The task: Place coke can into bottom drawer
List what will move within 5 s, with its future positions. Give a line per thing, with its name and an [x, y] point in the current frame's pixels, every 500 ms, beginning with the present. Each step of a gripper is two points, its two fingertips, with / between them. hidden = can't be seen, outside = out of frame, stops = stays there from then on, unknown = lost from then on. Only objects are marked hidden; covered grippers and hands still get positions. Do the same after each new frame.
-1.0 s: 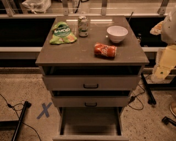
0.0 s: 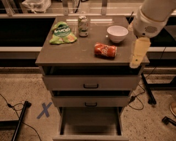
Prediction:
red coke can: [105, 50] [105, 50] [105, 50] [105, 54] [105, 57] [105, 55] [111, 52] [118, 56] [125, 59] [120, 75] [118, 81]
robot gripper: [134, 67]/[129, 28] [117, 63]/[115, 32] [111, 63]/[109, 33] [108, 64]/[107, 41] [105, 65]/[105, 49] [106, 64]/[106, 49] [111, 61]/[111, 45] [117, 66]/[118, 48] [123, 70]/[124, 51] [119, 86]/[120, 67] [117, 91]/[118, 74]

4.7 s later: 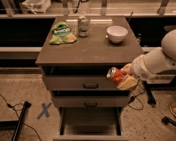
red coke can: [120, 77] [117, 83] [114, 89] [111, 97] [108, 104] [108, 109] [108, 115] [103, 118] [102, 120] [102, 122] [103, 123]
robot gripper: [119, 88]/[121, 70] [116, 93]/[117, 76] [113, 99]/[114, 83] [110, 106]/[111, 91] [106, 113]/[107, 98] [106, 117]/[107, 104] [106, 122]/[107, 109] [102, 124]/[103, 112] [102, 127]/[103, 115] [102, 129]/[103, 117] [102, 129]/[103, 118]

